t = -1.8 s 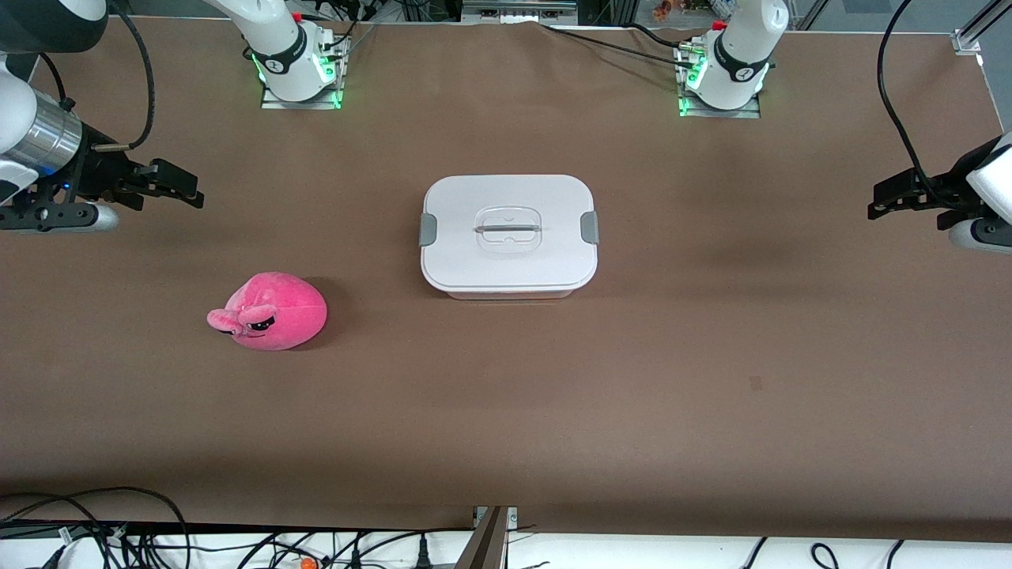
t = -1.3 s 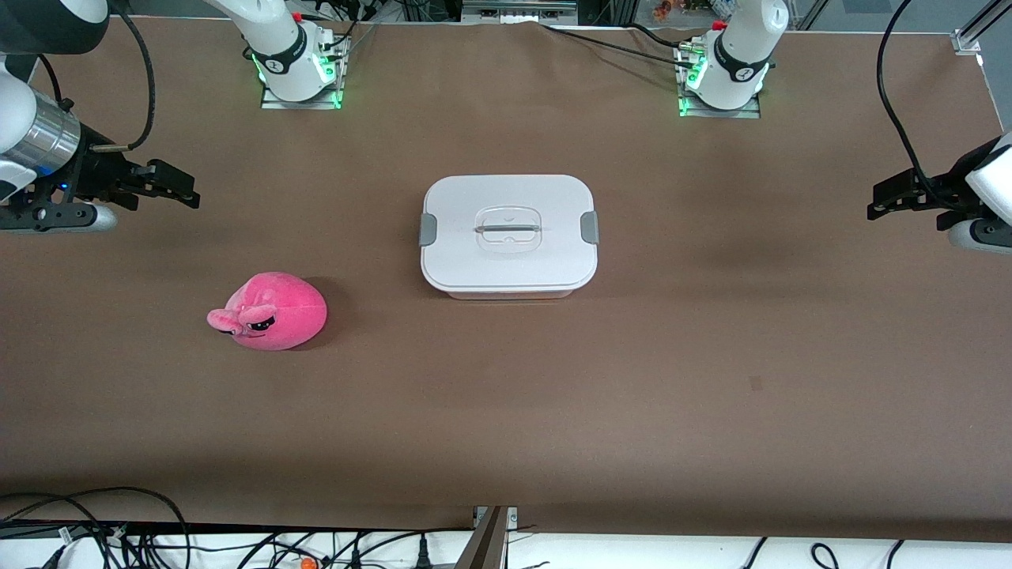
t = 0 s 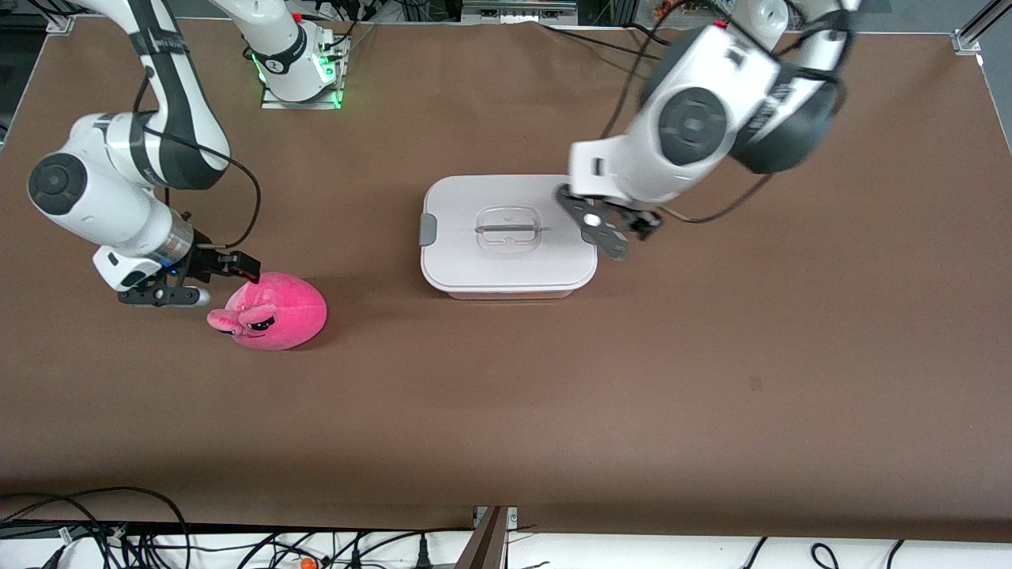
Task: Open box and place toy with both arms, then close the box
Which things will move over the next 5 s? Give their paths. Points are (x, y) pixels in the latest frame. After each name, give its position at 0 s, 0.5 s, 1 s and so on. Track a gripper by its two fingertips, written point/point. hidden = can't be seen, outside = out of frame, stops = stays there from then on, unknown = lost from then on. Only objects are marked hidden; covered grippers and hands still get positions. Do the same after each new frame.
pink plush toy: (272, 311) (272, 313) (265, 310) (253, 299) (275, 284) (314, 267) (385, 246) (449, 225) (476, 230) (495, 245) (508, 247)
white box lid with grey clips: (508, 232) (508, 232) (508, 232) (508, 232) (508, 231) (520, 228) (588, 229) (720, 252) (816, 263) (844, 264) (845, 263)
robot's left gripper: (585, 186)/(622, 225) (520, 196)/(536, 240) (507, 199)/(515, 240) (507, 205)/(512, 236) (509, 222)/(509, 225) (510, 216)/(510, 219) (580, 217)/(581, 221) (725, 241)/(726, 245) (838, 255)/(839, 260) (861, 257)/(861, 261) (858, 256)/(858, 260)
robot's right gripper: (208, 279)/(254, 280) (233, 305)/(264, 305) (239, 303)/(243, 303) (222, 295)/(225, 294) (242, 273)/(246, 272) (284, 263)/(287, 262) (364, 232)/(367, 230) (459, 196)/(461, 193) (474, 217)/(476, 214) (497, 245)/(500, 237) (522, 255)/(542, 226)

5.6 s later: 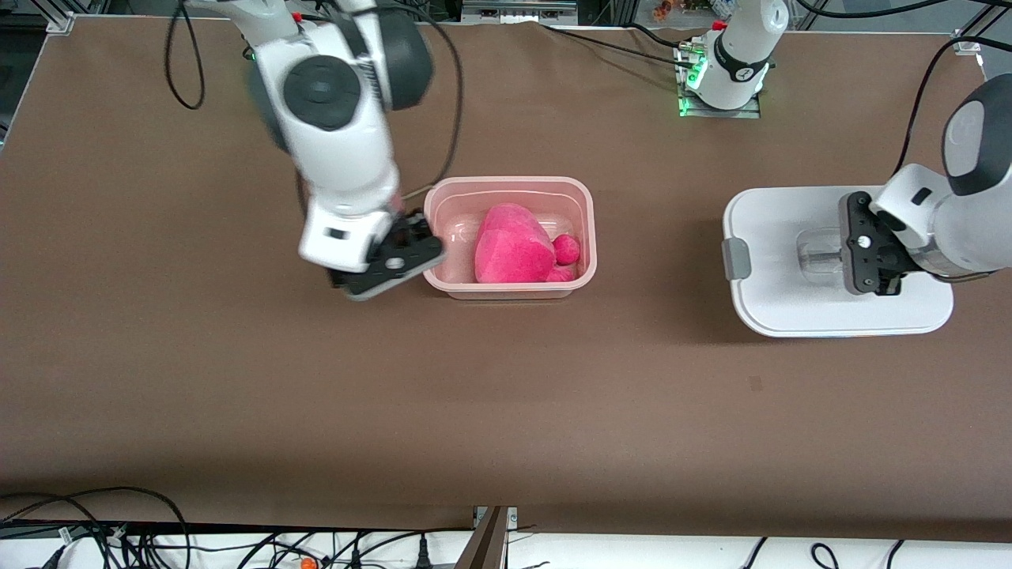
white box lid with grey clips: (838, 261) (703, 239) (595, 232) (535, 229) (513, 228) stops
robot's left gripper: (847, 254)/(847, 258) (712, 232)/(711, 236) (574, 221)/(574, 224) (528, 216)/(527, 219) (513, 218)/(513, 221) (510, 222)/(511, 225) (511, 225)/(511, 229) (509, 227)/(509, 230) (509, 228)/(509, 232) (522, 228)/(526, 263) (598, 272)/(613, 321)
robot's right gripper: (358, 285)/(412, 260) (156, 234)/(218, 226) (107, 185)/(166, 179) (115, 188)/(175, 181) (108, 194)/(171, 188) (109, 193)/(171, 187) (115, 196)/(177, 189) (116, 201)/(179, 194) (122, 208)/(184, 201) stops

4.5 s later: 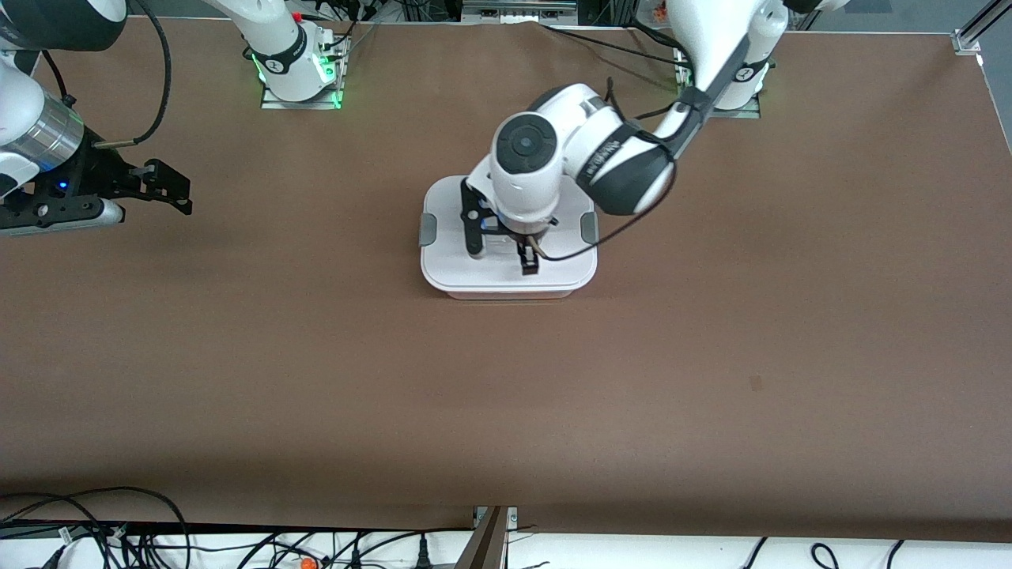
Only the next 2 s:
robot's left gripper: (524, 229)/(529, 265) (602, 274)/(616, 322) (706, 309)/(736, 359) (822, 293)/(876, 334) (880, 231)/(948, 251)

